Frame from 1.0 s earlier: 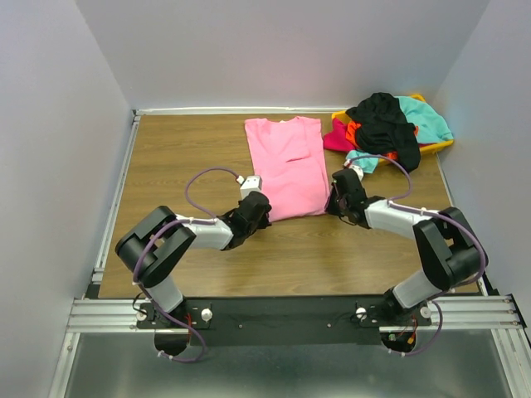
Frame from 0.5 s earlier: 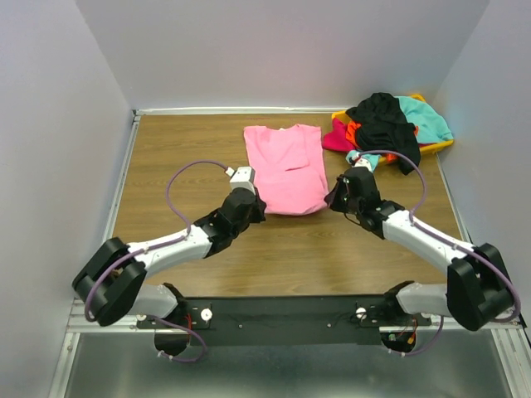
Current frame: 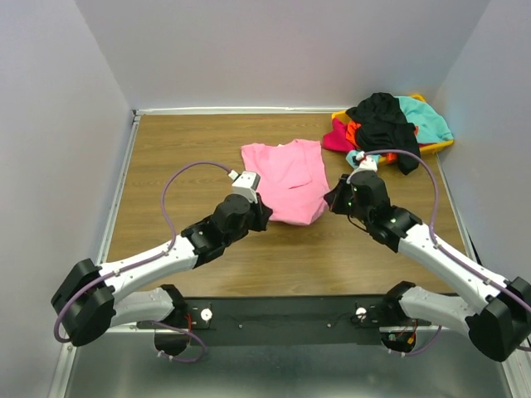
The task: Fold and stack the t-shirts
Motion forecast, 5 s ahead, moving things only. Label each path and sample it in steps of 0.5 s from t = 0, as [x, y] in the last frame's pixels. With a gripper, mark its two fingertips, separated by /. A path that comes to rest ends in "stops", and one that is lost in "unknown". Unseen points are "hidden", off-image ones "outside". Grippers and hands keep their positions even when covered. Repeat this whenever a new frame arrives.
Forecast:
pink t-shirt: [287, 180] [289, 181] [290, 182] [291, 181] [291, 179] [290, 177] [287, 171] [284, 167] stops
robot's left gripper: [272, 210]/[272, 210] [275, 210]/[275, 210] [270, 198]/[270, 198] [262, 185]/[262, 185] [259, 170]/[259, 170] [255, 165]/[255, 165] [252, 157]/[252, 157] [228, 123]/[249, 120] [230, 168]/[249, 165] [236, 168]/[254, 167] [240, 171]/[257, 169]
robot's right gripper: [327, 195]/[327, 195] [332, 182]/[332, 182] [325, 166]/[325, 166] [316, 150]/[316, 150] [316, 142]/[316, 142] [312, 141]/[312, 141] [311, 139]/[311, 139] [301, 122]/[322, 125] [280, 157]/[298, 155] [273, 172]/[290, 171] [275, 175]/[292, 175]

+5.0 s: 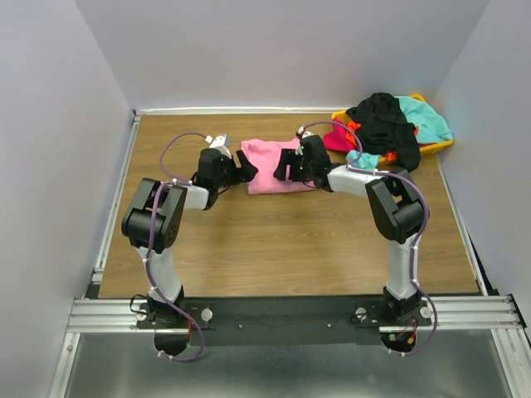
pink t-shirt: [283, 167] [283, 167] [283, 167] [283, 167] [277, 164] [264, 161] [237, 156] [199, 150] [178, 147] [167, 147] [159, 147]
robot's left gripper: [240, 171]/[257, 169] [239, 170]/[257, 166] [247, 168]/[265, 164] [257, 168]/[259, 167] [252, 162]/[252, 162] [237, 151]/[237, 151] [206, 146]/[206, 146] [168, 140]/[168, 140] [144, 142]/[144, 142] [134, 136]/[134, 136] [115, 130]/[140, 126]
robot's right gripper: [275, 175]/[292, 175] [276, 175]/[292, 175] [277, 176]/[293, 176] [277, 177]/[294, 177] [283, 170]/[301, 170] [303, 160]/[323, 161] [310, 160]/[330, 161] stops

